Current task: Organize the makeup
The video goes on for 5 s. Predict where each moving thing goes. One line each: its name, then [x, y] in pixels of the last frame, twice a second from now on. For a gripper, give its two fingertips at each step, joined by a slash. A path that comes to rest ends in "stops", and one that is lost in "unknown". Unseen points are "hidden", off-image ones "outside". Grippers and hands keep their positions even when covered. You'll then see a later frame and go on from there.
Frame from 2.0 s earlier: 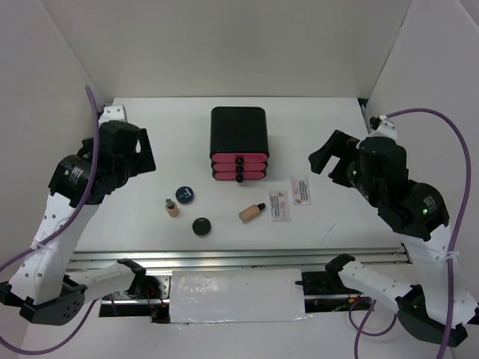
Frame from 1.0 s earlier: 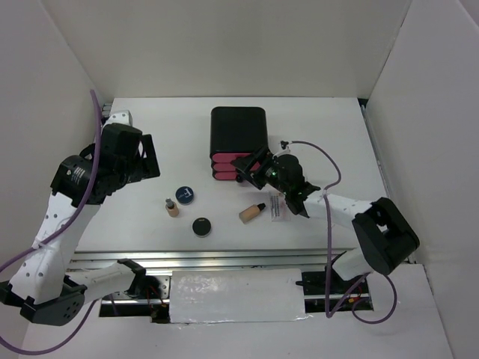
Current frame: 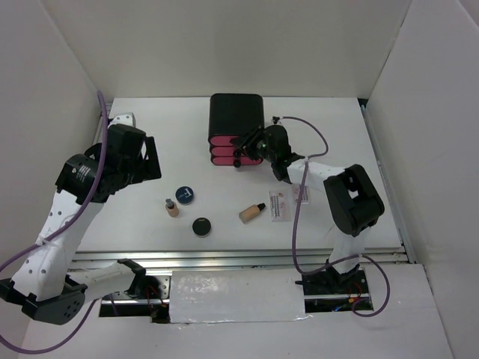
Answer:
robot's left gripper: [122, 173]/[154, 168] [122, 172]/[154, 168] [124, 176]/[156, 171] [126, 180]/[157, 176] [127, 182]/[158, 176] [131, 184]/[161, 178] [132, 184]/[162, 179] [137, 183]/[167, 178] [141, 184]/[170, 181] stops
robot's right gripper: [232, 140]/[237, 145] [234, 144]/[238, 149] [239, 159]/[243, 164] [240, 162]/[247, 170] [236, 158]/[248, 171] [239, 162]/[253, 174] [252, 166]/[267, 180] [273, 192]/[296, 202] [272, 203]/[295, 209] [271, 208]/[293, 213] [273, 210]/[292, 214]

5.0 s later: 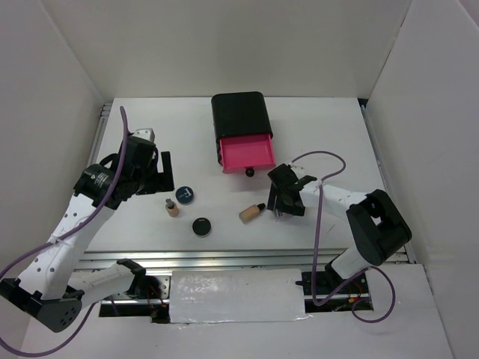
clear false eyelash pack: [282, 206] [280, 207] [278, 190] [258, 151] [242, 152] [241, 157] [246, 162] [249, 165] stops
robot's right gripper: [273, 209]/[293, 213] [270, 212]/[289, 217] [272, 196]/[290, 203] [252, 150]/[269, 162] [236, 139]/[249, 155] [232, 141]/[246, 159] [233, 132]/[249, 154] [292, 147]/[308, 168] [296, 172]/[318, 184] [293, 180]/[316, 184] [290, 186]/[313, 188]

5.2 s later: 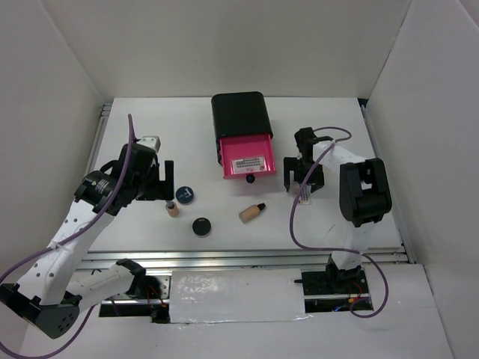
black and pink drawer organizer: [243, 135] [243, 135] [243, 135] [243, 135] [243, 135] [243, 135] [243, 135] [243, 135] [243, 134] [241, 129] [239, 123]
clear false eyelash pack: [249, 165] [249, 165] [249, 165] [249, 165] [249, 165] [249, 165] [249, 165] [249, 165] [248, 164] [244, 154] [239, 142]
clear false eyelash pack: [302, 190] [301, 190] [301, 181] [292, 157] [262, 143] [243, 148] [242, 156] [244, 159] [244, 158] [241, 150] [237, 140]
robot's left gripper: [144, 190]/[172, 190] [146, 188]/[174, 189] [145, 188]/[173, 188] [144, 186]/[173, 187] [145, 184]/[174, 185] [142, 184]/[171, 185] [140, 184]/[170, 184] [136, 185]/[166, 185] [142, 181]/[171, 181] stops
robot's right gripper: [289, 191]/[312, 192] [292, 191]/[310, 191] [292, 191]/[308, 191] [292, 147]/[308, 157] [255, 129]/[264, 145] [243, 138]/[251, 156] [240, 131]/[250, 155] [261, 168]/[261, 168] [267, 189]/[267, 189] [253, 174]/[253, 174] [246, 153]/[246, 153]

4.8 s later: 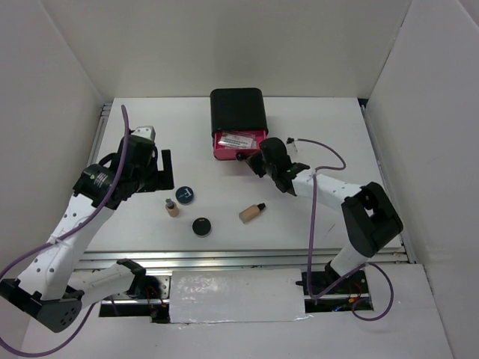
robot's left gripper: [141, 181]/[171, 180] [139, 181]/[169, 179] [140, 181]/[169, 178] [140, 182]/[170, 179] [139, 185]/[169, 181] [138, 185]/[168, 182] [139, 185]/[168, 181] [143, 183]/[172, 180] [146, 187]/[174, 184] [153, 193]/[181, 190] [177, 209]/[203, 209]
robot's right gripper: [247, 158]/[247, 158] [247, 144]/[247, 144] [242, 136]/[242, 136] [242, 146]/[247, 155] [235, 140]/[239, 149] [234, 139]/[238, 147] [235, 142]/[237, 147] [239, 152]/[241, 157] [237, 150]/[243, 163] [238, 153]/[246, 166] [244, 164]/[256, 176]

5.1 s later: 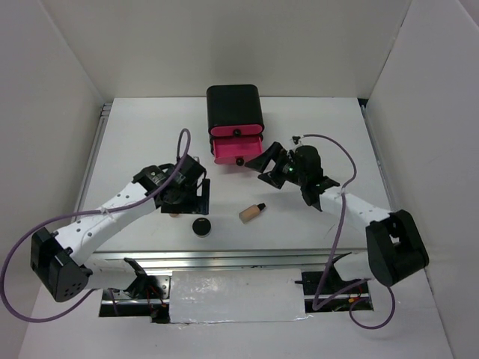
round black compact: [201, 227] [201, 227] [201, 226] [202, 223] hidden hidden hidden hidden [230, 151] stops
robot's left gripper: [178, 211]/[205, 212] [189, 217]/[214, 219] [188, 226]/[212, 228] [197, 223]/[216, 224] [223, 166]/[243, 168] [221, 149]/[240, 150] [220, 150]/[238, 151] [219, 148]/[237, 148] [218, 152]/[240, 152] [214, 138]/[238, 136] [167, 172]/[192, 166]
robot's right gripper: [246, 164]/[258, 176] [252, 164]/[267, 171] [256, 165]/[271, 171] [259, 164]/[275, 171] [272, 158]/[289, 166] [275, 150]/[292, 159] stops

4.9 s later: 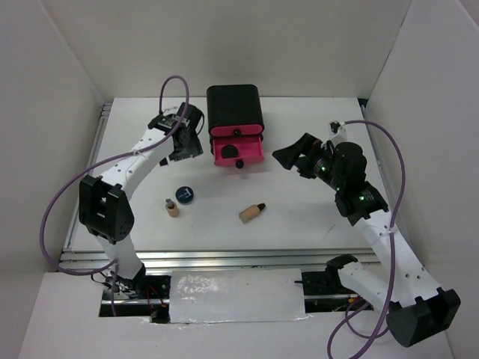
round navy-lidded jar: [185, 195] [185, 195] [185, 195] [185, 195] [188, 184] [203, 153] [236, 136] [249, 143] hidden hidden [249, 152]
robot's left gripper: [168, 164]/[192, 157] [172, 195]/[196, 189] [174, 195]/[196, 190] [175, 196]/[192, 191] [178, 191]/[195, 186] [193, 145]/[212, 141] [227, 135]/[246, 133] [237, 140]/[256, 140] [235, 145]/[254, 145] [235, 140]/[258, 140] [196, 121]/[222, 114]
robot's right gripper: [275, 152]/[292, 159] [267, 158]/[284, 164] [266, 158]/[282, 163] [265, 157]/[282, 163] [265, 155]/[281, 161] [268, 149]/[285, 155] [270, 146]/[288, 153] [272, 144]/[289, 152] [271, 145]/[288, 152] [271, 144]/[288, 152] [270, 169]/[271, 169]

